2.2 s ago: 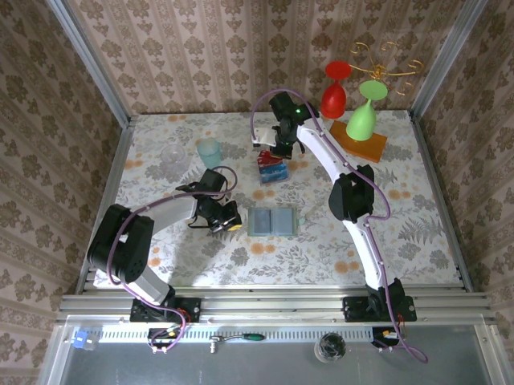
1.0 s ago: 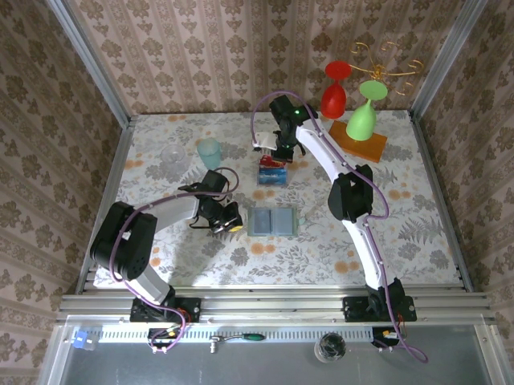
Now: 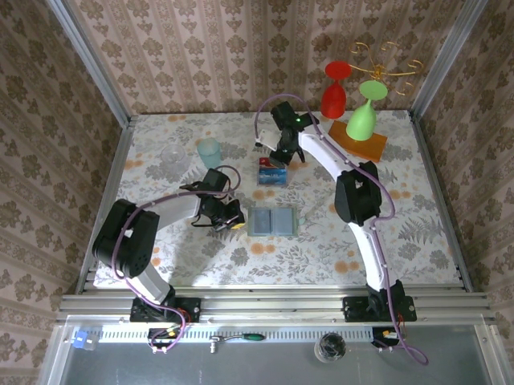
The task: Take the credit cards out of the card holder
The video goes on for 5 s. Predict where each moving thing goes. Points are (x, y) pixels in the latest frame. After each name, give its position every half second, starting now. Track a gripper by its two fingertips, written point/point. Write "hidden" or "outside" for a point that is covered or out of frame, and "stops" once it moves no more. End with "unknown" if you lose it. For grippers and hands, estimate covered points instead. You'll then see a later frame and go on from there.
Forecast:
robot's left gripper: (243, 224)/(243, 223) (247, 221)/(247, 221) (249, 222)/(249, 222) (249, 220)/(249, 220) (249, 223)/(249, 223) (249, 222)/(249, 222) (248, 222)/(248, 222) (248, 222)/(248, 222) (247, 218)/(247, 218) (257, 215)/(258, 214) (256, 218)/(259, 216)
robot's right gripper: (275, 162)/(278, 157) (270, 174)/(272, 173) (267, 211)/(267, 211) (268, 218)/(268, 218) (263, 224)/(268, 224) (255, 220)/(262, 221) (259, 219)/(266, 220) (264, 220)/(271, 221) stops

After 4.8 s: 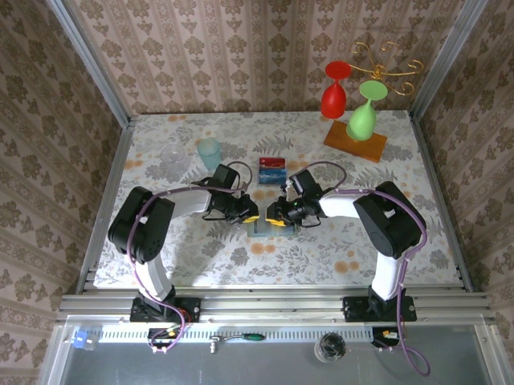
robot's left gripper: (256, 217)/(259, 216) (256, 219)/(260, 217) (258, 219)/(261, 217) (261, 216)/(264, 214) (269, 213)/(272, 211) (282, 213)/(286, 211) (286, 210)/(290, 208) (269, 210)/(272, 208) (260, 213)/(263, 211) (257, 215)/(260, 213) (254, 218)/(255, 217)
robot's right gripper: (267, 218)/(272, 220) (268, 217)/(272, 220) (268, 217)/(272, 219) (270, 214)/(274, 217) (282, 208)/(287, 211) (290, 210)/(295, 213) (294, 212)/(299, 215) (278, 213)/(283, 216) (270, 218)/(276, 220) (273, 220)/(279, 221) (269, 216)/(275, 218)

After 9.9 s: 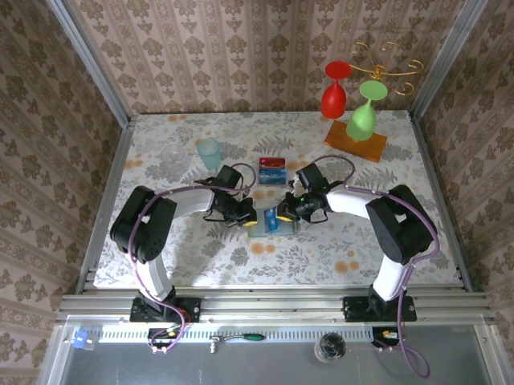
blue credit card: (273, 219) (278, 216) (283, 208) (285, 192) (279, 177) (274, 170) (273, 173) stops
robot's left gripper: (256, 222)/(256, 222) (256, 222)/(257, 221) (255, 218)/(256, 218) (250, 215)/(250, 215) (244, 216)/(245, 216) (243, 217)/(243, 217) (241, 218)/(242, 218) (241, 218)/(241, 218) (245, 217)/(245, 217) (252, 215)/(252, 215) (253, 220)/(253, 220)
robot's right gripper: (278, 215)/(278, 216) (283, 213)/(283, 213) (286, 204)/(286, 204) (286, 190)/(286, 190) (278, 172)/(278, 172) (275, 165)/(275, 165) (274, 166)/(274, 166) (274, 166)/(274, 160) (274, 171)/(278, 165) (270, 193)/(275, 193) (262, 211)/(269, 213)

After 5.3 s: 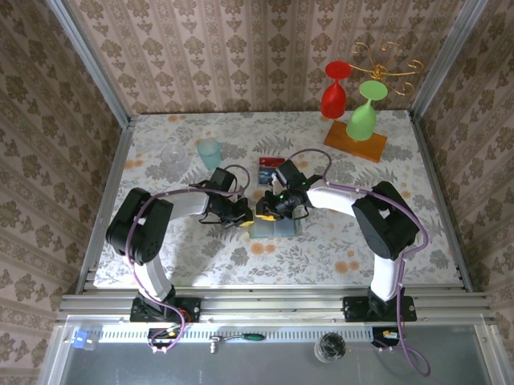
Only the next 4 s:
robot's left gripper: (252, 221)/(253, 221) (252, 222)/(252, 222) (252, 221)/(252, 221) (232, 214)/(239, 212) (187, 202)/(213, 195) (159, 197)/(188, 195) (150, 190)/(179, 188) (151, 185)/(179, 183) (154, 182)/(182, 182)
robot's right gripper: (257, 214)/(262, 216) (256, 223)/(260, 224) (261, 223)/(268, 224) (275, 206)/(294, 207) (316, 202)/(344, 202) (342, 194)/(371, 191) (344, 176)/(372, 176) stops

